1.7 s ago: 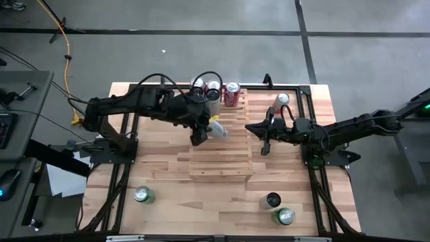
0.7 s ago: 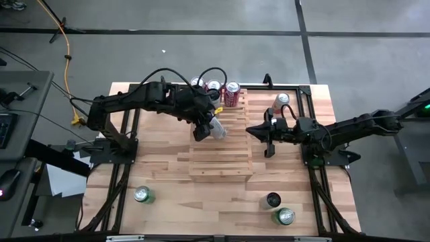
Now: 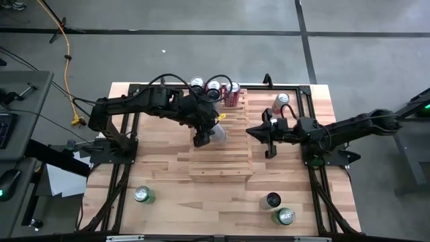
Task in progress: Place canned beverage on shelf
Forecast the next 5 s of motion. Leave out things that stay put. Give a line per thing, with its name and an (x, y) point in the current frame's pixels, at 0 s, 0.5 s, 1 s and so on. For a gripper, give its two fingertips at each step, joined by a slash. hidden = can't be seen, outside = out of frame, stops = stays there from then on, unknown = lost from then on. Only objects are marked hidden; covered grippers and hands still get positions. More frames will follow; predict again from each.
robot's left gripper: (211, 117)/(213, 131) (213, 115)/(216, 129) (215, 115)/(218, 129) (215, 115)/(218, 130) (216, 116)/(217, 131) (216, 116)/(217, 131) (216, 116)/(217, 131) (216, 116)/(217, 131) (215, 116)/(216, 131) (222, 112)/(224, 127) (224, 114)/(226, 128)
robot's right gripper: (246, 131)/(246, 131) (239, 133)/(239, 133) (236, 125)/(236, 122) (233, 136)/(235, 125) (221, 137)/(225, 124) (212, 135)/(215, 123) (212, 135)/(215, 124) (212, 133)/(215, 124) (212, 133)/(215, 124) (218, 130)/(222, 120) (222, 128)/(226, 119)

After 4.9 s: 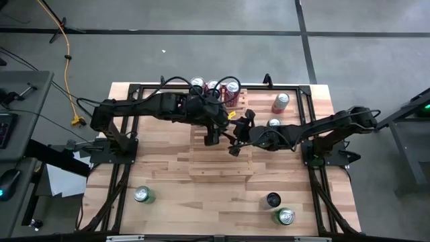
slim silver can with black lid: (220, 126) (219, 125) (218, 124) (216, 123) (215, 120) (214, 119) (214, 119) (215, 119) (216, 123) (218, 138) (223, 152)
robot's left gripper: (224, 114)/(226, 129) (220, 108)/(222, 123) (222, 109)/(224, 125) (222, 112)/(224, 127) (219, 104)/(223, 118) (218, 107)/(222, 120) (218, 105)/(222, 118) (218, 104)/(223, 118) (219, 98)/(224, 115) (218, 98)/(224, 115) (213, 99)/(218, 118)
robot's right gripper: (221, 129)/(225, 120) (223, 124)/(227, 117) (226, 126)/(229, 121) (235, 125)/(239, 119) stops

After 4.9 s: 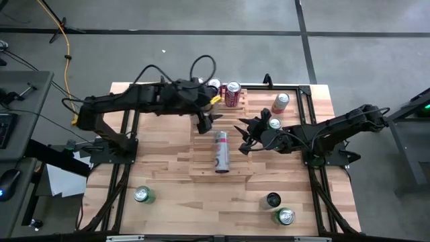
slim silver can with black lid: (222, 152) (228, 152) (235, 152) (243, 152) (257, 149) (265, 138) (266, 131) stops
robot's left gripper: (216, 96)/(222, 115) (193, 122)/(197, 143) (173, 124)/(181, 141) (171, 120)/(179, 137) (173, 125)/(181, 142) stops
robot's right gripper: (235, 125)/(238, 120) (229, 126)/(232, 120) (231, 133)/(233, 127) (242, 140)/(248, 133) (248, 144)/(255, 137) (267, 136)/(276, 131) (276, 138)/(283, 134) (269, 139)/(276, 134) (268, 139)/(274, 133) (269, 141)/(281, 131) (268, 142)/(280, 131)

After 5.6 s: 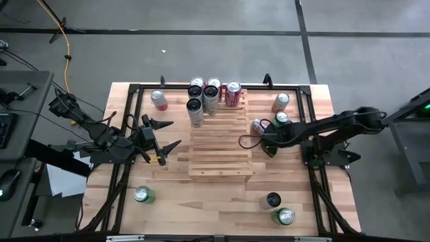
slim silver can with black lid: (263, 130) (263, 130) (266, 134) (256, 136) (246, 137) (236, 140) (223, 146) (220, 151) (218, 153) (209, 150) (194, 145)
robot's left gripper: (174, 123)/(181, 140) (174, 123)/(181, 140) (174, 123)/(181, 140) (174, 123)/(181, 140) (174, 123)/(181, 140) (187, 132)/(192, 152) (201, 132)/(205, 151) (208, 141)/(208, 161) (209, 144)/(208, 162) (203, 135)/(205, 148) (187, 133)/(188, 147)
robot's right gripper: (269, 144)/(280, 133) (271, 141)/(279, 133) (277, 146)/(283, 140) (282, 146)/(288, 138) (272, 140)/(278, 132) (244, 152)/(248, 142) (233, 155)/(236, 145) (230, 159)/(232, 149) (228, 160)/(229, 149) (231, 161)/(235, 143) (233, 154)/(241, 136)

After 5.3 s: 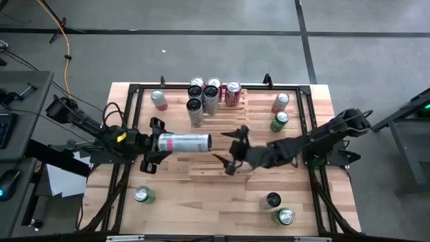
slim silver can with black lid: (185, 143) (187, 143) (188, 143) (192, 141) (215, 121) (234, 105) (229, 109) (223, 113) (219, 115) stops
robot's left gripper: (174, 136)/(172, 151) (174, 138)/(171, 153) (177, 137)/(175, 152) (178, 138)/(177, 154) (181, 125)/(185, 145) (193, 127)/(200, 146) stops
robot's right gripper: (213, 153)/(220, 134) (199, 154)/(201, 132) (192, 157)/(197, 132) (194, 151)/(197, 134) (221, 111)/(231, 99) (228, 108)/(237, 99) (216, 129)/(224, 119) (214, 115)/(223, 106) (208, 116)/(219, 106) (209, 116)/(219, 103) (208, 116)/(216, 102)

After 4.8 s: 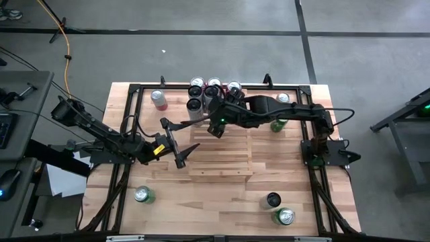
robot's right gripper: (210, 116)/(219, 102) (211, 113)/(218, 98) (223, 124)/(226, 107) (222, 116)/(224, 99) (219, 117)/(219, 102) (219, 116)/(220, 100) (223, 125)/(222, 108) (220, 122)/(220, 106) stops

